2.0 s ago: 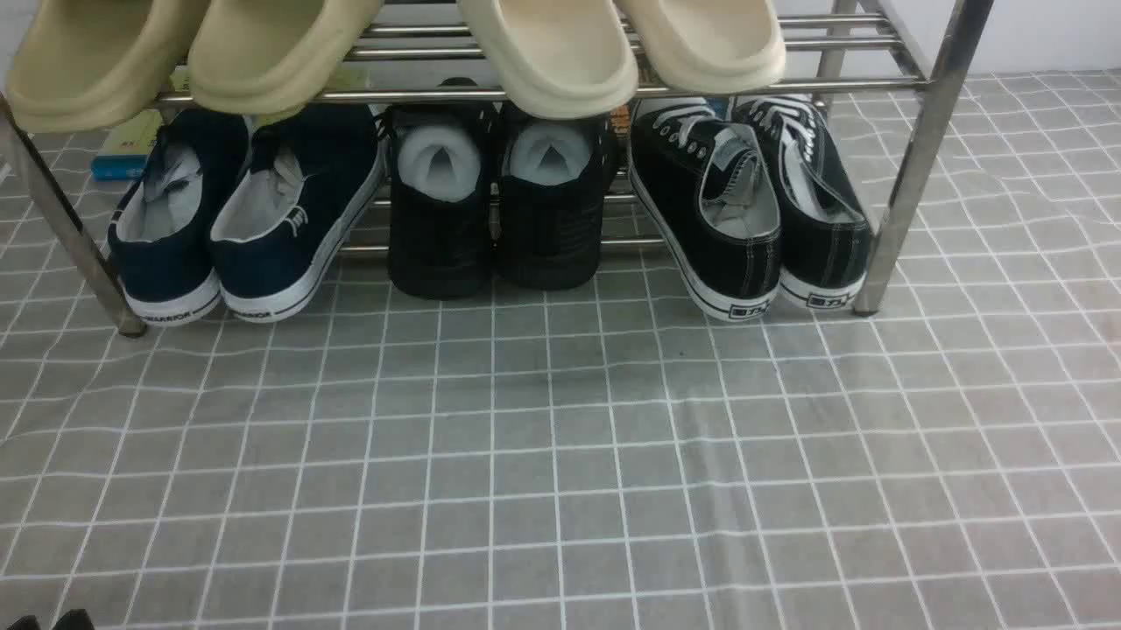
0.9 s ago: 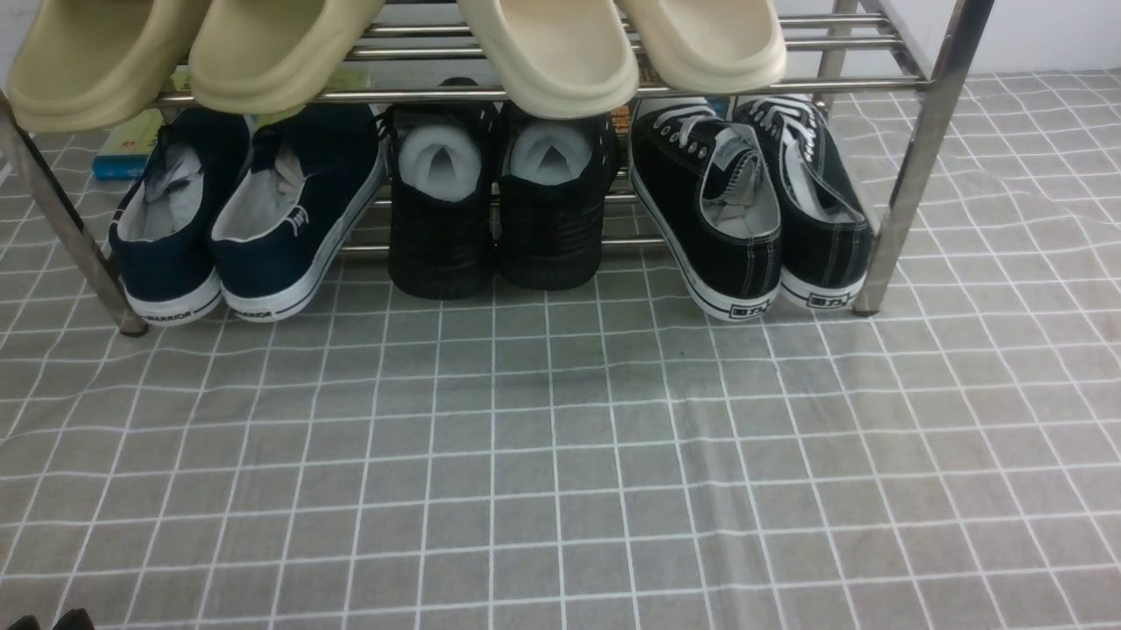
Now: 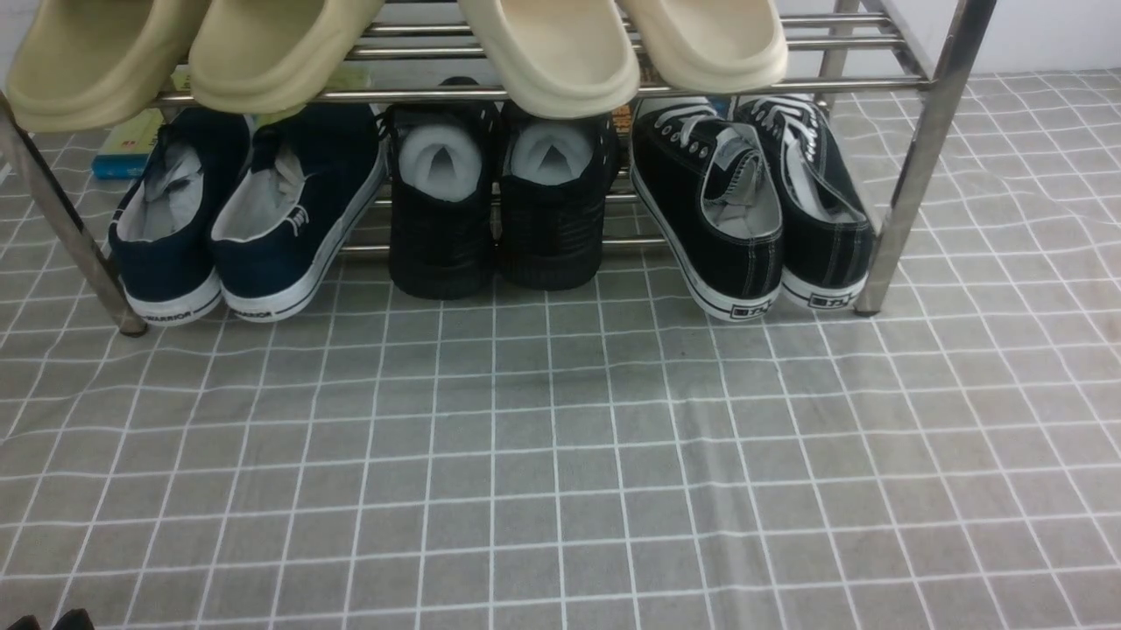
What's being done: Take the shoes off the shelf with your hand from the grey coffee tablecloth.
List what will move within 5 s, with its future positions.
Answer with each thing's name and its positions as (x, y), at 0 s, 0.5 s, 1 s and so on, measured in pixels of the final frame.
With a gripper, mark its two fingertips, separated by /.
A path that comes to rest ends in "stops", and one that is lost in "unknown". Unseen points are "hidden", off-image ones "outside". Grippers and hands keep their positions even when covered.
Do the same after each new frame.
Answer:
black canvas sneaker with white laces: (706, 207) (706, 207) (706, 207) (710, 209) (716, 213) (728, 236) (755, 328) (732, 383) (714, 419) (704, 424) (694, 430)
robot's right gripper: outside outside (855, 331)/(860, 330) (712, 253)/(753, 223) (686, 268)/(731, 230) (737, 249)/(739, 247) (736, 378)/(739, 376) (682, 439)/(686, 436) (693, 434)/(698, 431) (661, 448)/(706, 416) (773, 254)/(825, 234)

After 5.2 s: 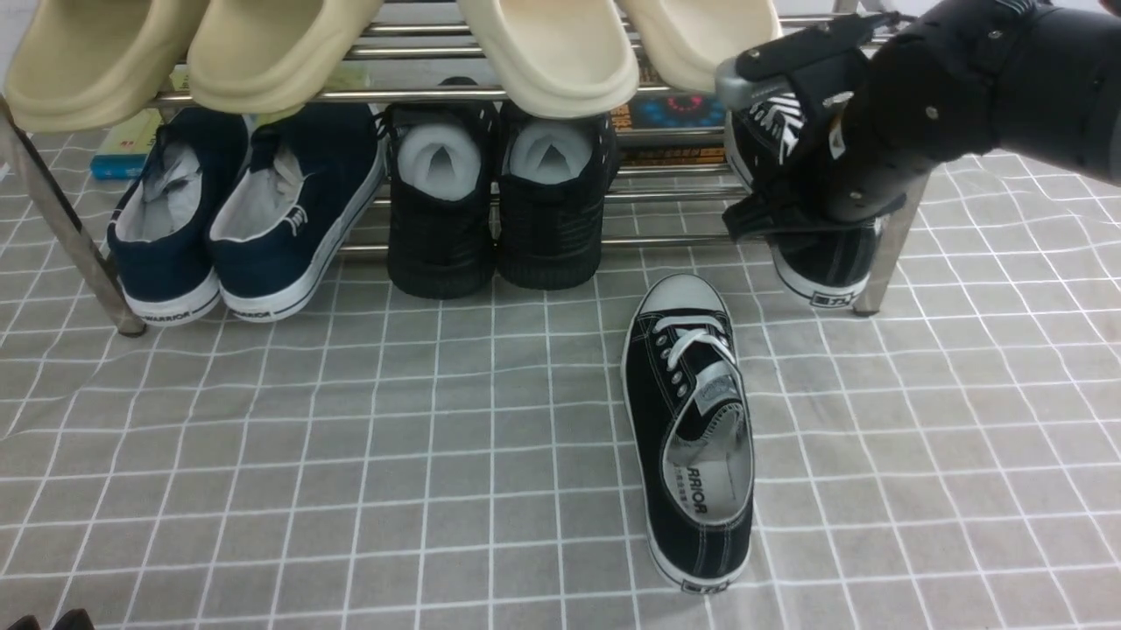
black canvas sneaker with white laces: (807, 200) (814, 204) (864, 241) (867, 416) (820, 397) (809, 411) stops
robot's right gripper: (772, 231)/(823, 211) (768, 249)/(812, 225) (868, 290)/(872, 288) (855, 456)/(858, 455) (793, 451)/(804, 447) (832, 400)/(860, 390) (1018, 428)/(1018, 428) (1026, 424)/(1027, 423) (1045, 450)/(1046, 449) outside outside

